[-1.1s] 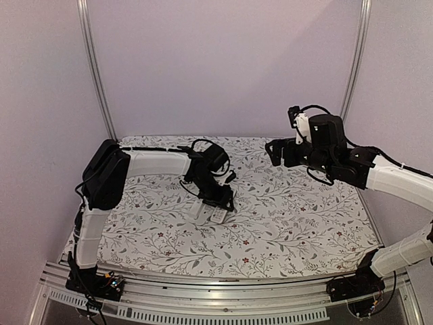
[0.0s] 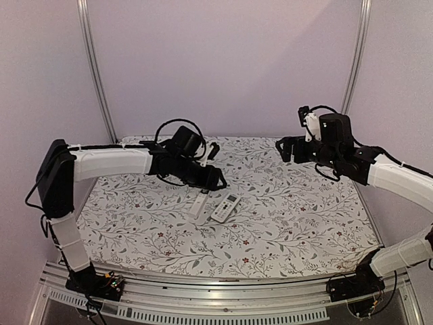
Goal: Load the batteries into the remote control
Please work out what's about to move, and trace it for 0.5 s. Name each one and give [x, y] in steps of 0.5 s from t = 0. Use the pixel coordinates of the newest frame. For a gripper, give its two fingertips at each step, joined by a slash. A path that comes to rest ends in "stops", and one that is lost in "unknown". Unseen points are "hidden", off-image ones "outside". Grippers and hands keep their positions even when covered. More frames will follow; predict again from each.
robot's left gripper: [210, 183]/[225, 185] [129, 171]/[148, 168]
robot's right gripper: [278, 144]/[303, 142] [338, 167]/[355, 179]

